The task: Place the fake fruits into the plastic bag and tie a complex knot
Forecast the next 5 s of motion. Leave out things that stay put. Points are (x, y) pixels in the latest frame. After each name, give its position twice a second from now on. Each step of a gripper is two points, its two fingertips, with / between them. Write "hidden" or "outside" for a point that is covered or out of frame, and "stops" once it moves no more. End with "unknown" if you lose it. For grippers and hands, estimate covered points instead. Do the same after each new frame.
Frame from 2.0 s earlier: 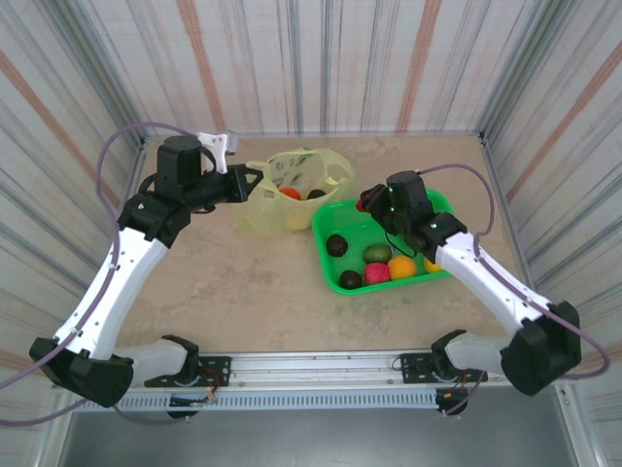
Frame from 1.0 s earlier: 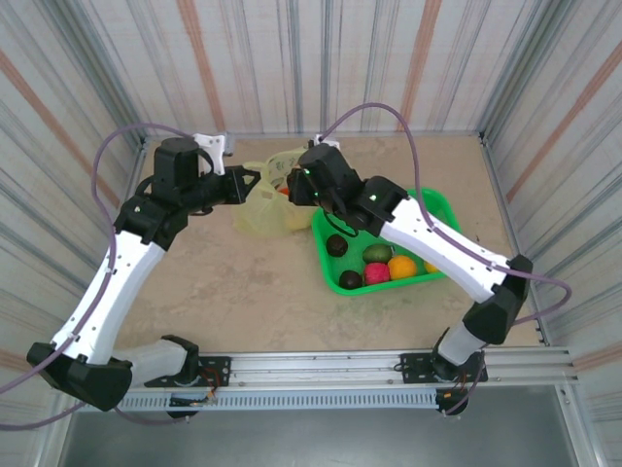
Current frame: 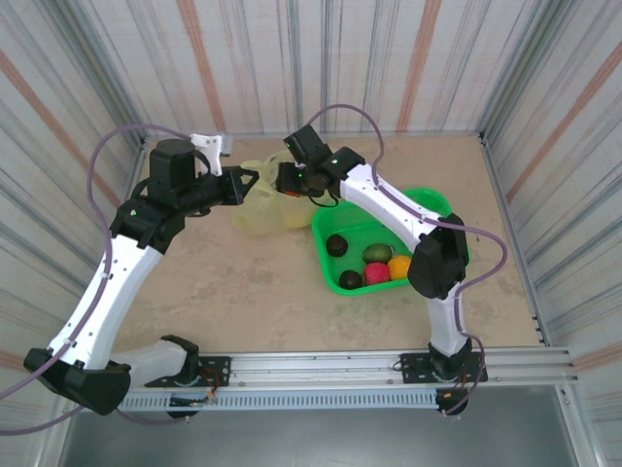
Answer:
green avocado: (377, 254) (377, 254) (377, 254) (377, 254) (377, 254) (377, 254) (377, 254) (377, 249) (380, 227) (366, 180) (303, 169)
robot's right gripper: (278, 183)/(300, 186) (288, 159)/(303, 162) (306, 136)/(323, 141) (383, 152)/(396, 164) (382, 226)/(398, 242) (372, 239)/(387, 255) (366, 242)/(383, 261) (366, 246)/(380, 260) (372, 227)/(387, 240) (351, 177)/(369, 181) (283, 182)/(303, 175)

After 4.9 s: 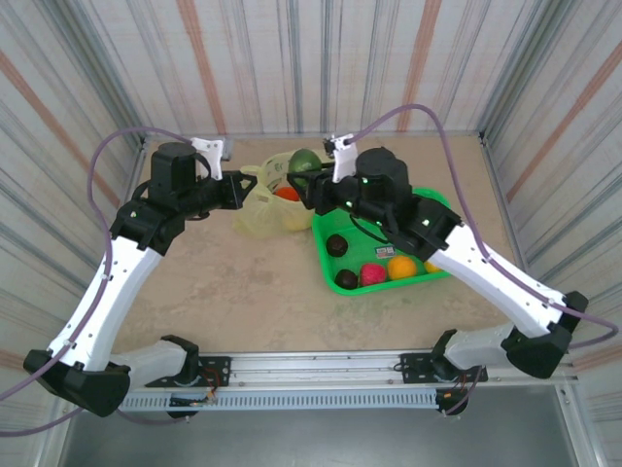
green avocado: (305, 166) (294, 182) (282, 195) (270, 207) (258, 220) stops
robot's right gripper: (291, 177)/(311, 169) (282, 190)/(304, 187) (283, 170)/(304, 170) (278, 181)/(304, 181) (285, 166)/(296, 166) (307, 144)/(321, 143) (378, 173)/(394, 179) (412, 216)/(428, 230) (423, 216)/(433, 242) (415, 218)/(422, 244) (413, 225)/(418, 247)

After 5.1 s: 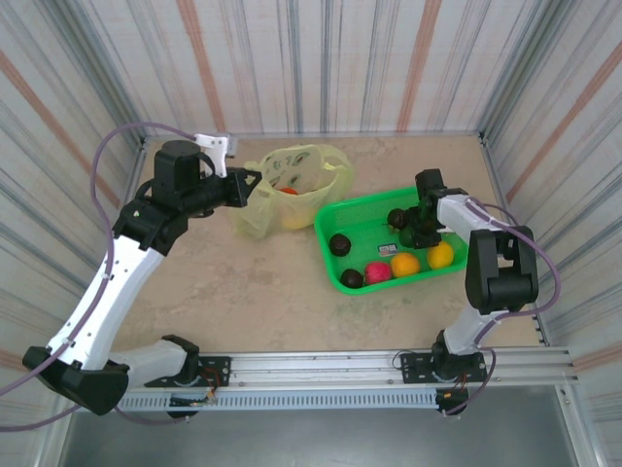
green avocado: (257, 222) (256, 222) (255, 222) (254, 223) (252, 225) (250, 227) (249, 230) (248, 230) (248, 231) (248, 233) (250, 236)
dark green avocado: (414, 236) (391, 216) (369, 196) (346, 175) (322, 189) (298, 203) (274, 217) (274, 219) (273, 222) (274, 226) (278, 235)
robot's right gripper: (413, 225)/(418, 245) (419, 208)/(424, 230) (390, 173)/(405, 187) (334, 176)/(353, 172) (281, 186)/(302, 174) (281, 167)/(303, 159) (277, 179)/(299, 171) (282, 171)/(297, 165) (298, 183)/(311, 176) (368, 196)/(384, 199) (387, 238)/(414, 246)

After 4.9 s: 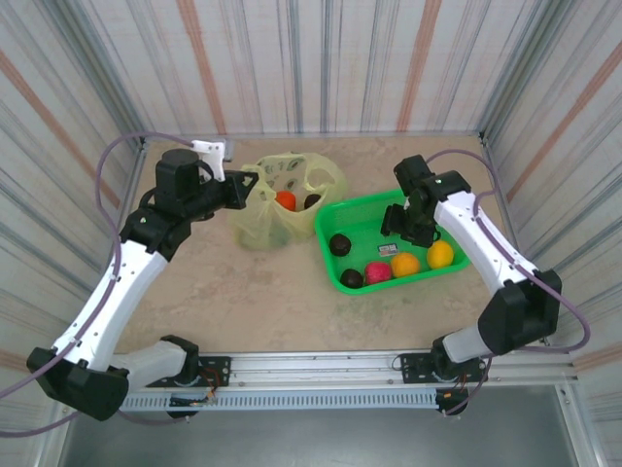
orange: (404, 265) (404, 264) (403, 263) (400, 262) (397, 255) (383, 221) (333, 224) (308, 188) hidden (281, 206) (281, 204)
robot's right gripper: (386, 234)/(412, 242) (389, 250)/(418, 258) (388, 259)/(415, 268) (388, 256)/(413, 265) (386, 248)/(409, 258) (372, 216)/(395, 222) (324, 227)/(343, 220) (290, 191)/(312, 184) (279, 182)/(307, 176) (285, 183)/(299, 180) (296, 198)/(309, 193)

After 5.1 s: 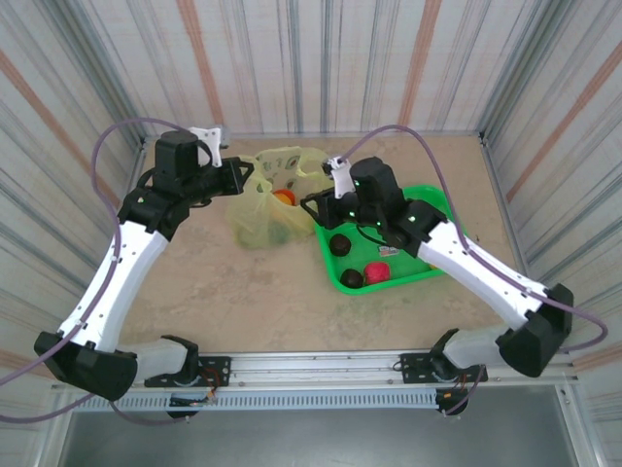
translucent yellow plastic bag: (283, 196) (283, 194) (282, 192) (281, 191) (281, 190) (281, 190) (281, 191) (282, 190) (283, 190) (284, 190) (299, 190)
green plastic basket: (391, 239) (391, 239) (391, 239) (405, 229) (419, 207) (415, 181) (410, 155) (410, 144) (412, 143) stops
green avocado: (248, 234) (248, 234) (248, 234) (248, 234) (248, 233) (248, 233) (248, 233) (248, 234) (248, 234) (249, 234) (260, 238)
orange: (281, 203) (281, 206) (281, 207) (281, 207) (282, 207) (282, 207) (282, 207) (283, 207) (285, 208) (287, 208) (300, 209)
pinkish red fruit: (377, 272) hidden hidden hidden hidden hidden (391, 162) hidden hidden hidden (401, 160)
yellow lemon: (439, 255) (439, 255) (439, 255) (451, 244) (465, 232) hidden hidden hidden hidden (450, 162) hidden
dark wrinkled round fruit: (339, 244) (339, 244) (339, 244) hidden hidden hidden (364, 146) (365, 144) (366, 140) (367, 137) hidden
dark smooth round fruit: (352, 278) hidden hidden hidden hidden hidden (362, 157) hidden hidden hidden (374, 151)
dark mangosteen: hidden hidden (397, 222) (406, 214) (417, 197) (416, 177) (415, 156) (416, 146) (417, 142) (418, 139) hidden
yellow mango: (300, 225) (302, 223) (303, 221) (305, 219) (306, 218) (306, 218) (306, 218) (306, 218) (307, 218) (307, 218) (321, 226)
robot's left gripper: (252, 168)/(252, 168) (249, 167)/(249, 167) (241, 166)/(241, 166) (237, 165)/(237, 165) (237, 165)/(237, 165) (237, 165)/(237, 165) (238, 165)/(238, 165) (242, 167)/(242, 167) (248, 166)/(248, 166) (249, 165)/(249, 165) (242, 135)/(242, 135)
robot's right gripper: (302, 204)/(315, 198) (343, 243)/(354, 241) (343, 301)/(374, 287) (341, 286)/(366, 272) (381, 259)/(402, 259) (418, 286)/(421, 288) (409, 208)/(426, 223) (386, 166)/(402, 174) (313, 155)/(330, 134) (305, 146)/(308, 142) (338, 104)/(338, 104)

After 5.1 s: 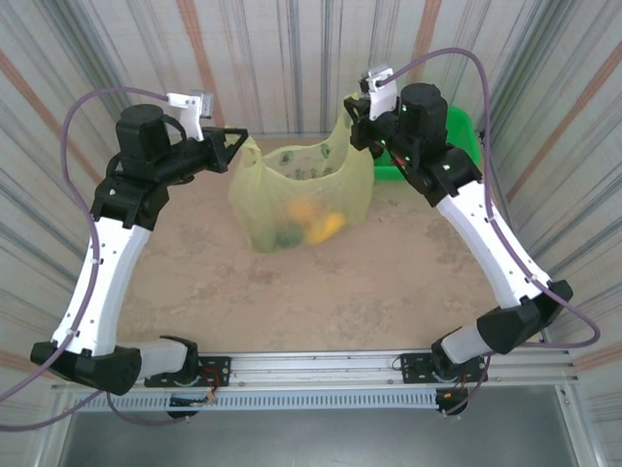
translucent yellow plastic bag: (302, 191) (325, 202) (328, 204) (330, 204) (331, 203) (332, 204) (334, 206) (340, 211) (341, 220) (339, 222) (338, 224)
green avocado: (262, 239) (283, 231) (282, 233) (282, 234) (282, 234) (284, 234) (286, 233) stops
dark green avocado: (289, 235) (303, 233) (304, 237) (305, 238) (305, 238) (306, 238) (307, 238) (311, 236) (311, 241) stops
orange: (303, 209) (321, 218) (324, 222) (326, 223) (326, 223) (326, 223) (329, 224) (335, 225) (332, 224) stops
yellow mango: (325, 228) (336, 237) (339, 242) (340, 244) (340, 243) (341, 245) (342, 248) (346, 251) (345, 256) stops
robot's left gripper: (246, 135)/(246, 135) (269, 157)/(269, 157) (258, 156)/(271, 157) (260, 179)/(282, 196) (258, 159)/(288, 179) (274, 139)/(297, 159) (292, 140)/(294, 143) (303, 156)/(303, 156) (309, 173)/(309, 173) stops
robot's right gripper: (346, 104)/(346, 104) (368, 143)/(368, 143) (373, 148)/(373, 148) (376, 142)/(376, 142) (372, 142)/(372, 142) (366, 144)/(366, 144) (365, 148)/(369, 147) (350, 137)/(365, 127) (296, 168)/(305, 151) (289, 164)/(295, 152) (280, 167)/(287, 153)

